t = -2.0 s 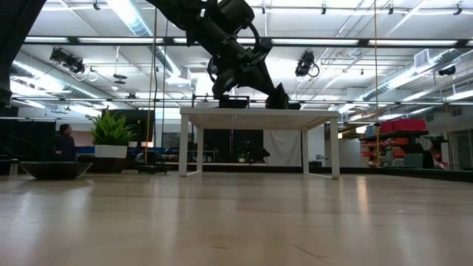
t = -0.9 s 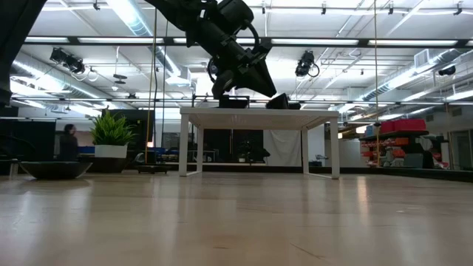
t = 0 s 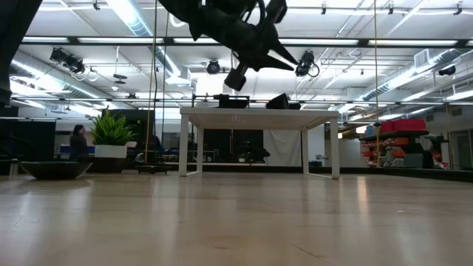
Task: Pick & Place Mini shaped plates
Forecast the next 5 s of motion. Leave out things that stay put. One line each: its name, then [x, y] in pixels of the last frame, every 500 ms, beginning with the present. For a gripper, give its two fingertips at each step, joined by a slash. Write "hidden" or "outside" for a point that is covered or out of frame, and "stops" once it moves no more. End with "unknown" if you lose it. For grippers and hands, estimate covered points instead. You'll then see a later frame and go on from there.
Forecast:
robot's left gripper: [295, 67]/[298, 62] [273, 53]/[276, 48] [219, 57]/[220, 51] [130, 98]/[131, 92] [65, 109]/[65, 103] [64, 70]/[61, 65] [70, 69]/[65, 66] [110, 78]/[105, 76] [94, 102]/[87, 102] [82, 125]/[68, 124] [105, 134]/[75, 132]

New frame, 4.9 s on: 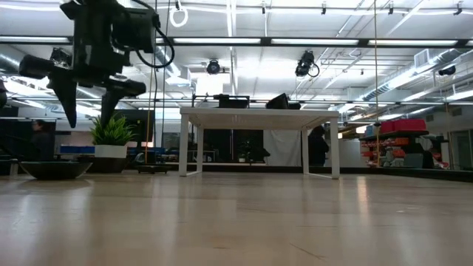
black round mini plate: [56, 170] [56, 170] [56, 170] [56, 170] [56, 170] [56, 170] [54, 170] [49, 169] [55, 167] [94, 149] [139, 114]
robot's left gripper: [106, 131]/[76, 129] [102, 146]/[74, 142] [89, 159]/[64, 155] [91, 164]/[66, 161] [88, 171]/[65, 165] [82, 173]/[60, 167] [77, 171]/[67, 169] [73, 170]/[71, 170] [75, 165]/[75, 165] [105, 147]/[104, 147] [133, 119]/[133, 119]

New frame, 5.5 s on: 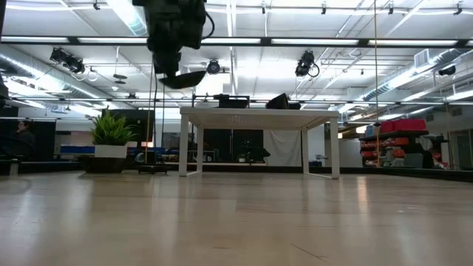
black round mini plate: [183, 80] [204, 75] [225, 69] [234, 70] [227, 82] [224, 95] [218, 103] [217, 105] hidden hidden hidden
robot's left gripper: [174, 82]/[174, 82] [203, 69]/[203, 69] [221, 66]/[221, 66] [228, 70]/[228, 70] [221, 80]/[222, 80] [216, 92]/[216, 92] [210, 101]/[210, 101] [210, 102]/[210, 102] [210, 103]/[212, 101] [212, 99]/[215, 97] [219, 63]/[222, 59]

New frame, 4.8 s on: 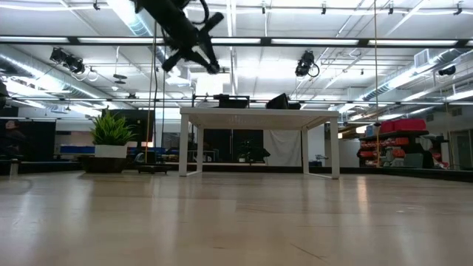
robot's left gripper: [216, 71]/[219, 68] [213, 67]/[216, 64] [187, 85]/[191, 81] [131, 115]/[135, 114] [114, 120]/[118, 120] [129, 119]/[136, 118] [129, 120]/[138, 119] [135, 116]/[135, 118] [159, 110]/[161, 111] [152, 113]/[152, 114] [153, 113]/[155, 114]

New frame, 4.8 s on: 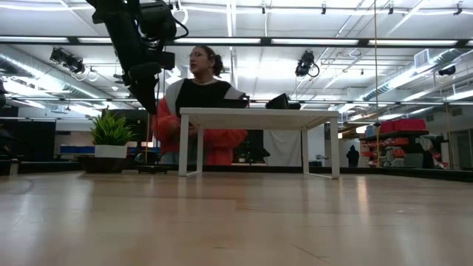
robot's left gripper: [154, 113]/[155, 114] [152, 113]/[154, 114] [152, 113]/[153, 114] [152, 114]/[154, 114] [152, 113]/[154, 114] [147, 116]/[148, 116] [133, 118]/[134, 119] [144, 116]/[144, 117] [159, 112]/[160, 111] [136, 118]/[136, 116] [145, 116]/[140, 117]

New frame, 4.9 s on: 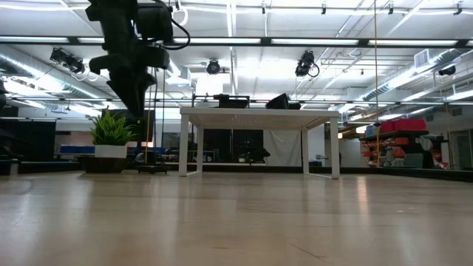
robot's left gripper: [143, 117]/[138, 117] [145, 117]/[138, 118] [138, 136]/[129, 137] [142, 149]/[134, 149] [151, 156]/[138, 157] [152, 160]/[138, 163] [149, 166]/[135, 170] [151, 168]/[141, 171] [150, 170]/[140, 173] [147, 170]/[143, 172] [146, 170]/[145, 171]

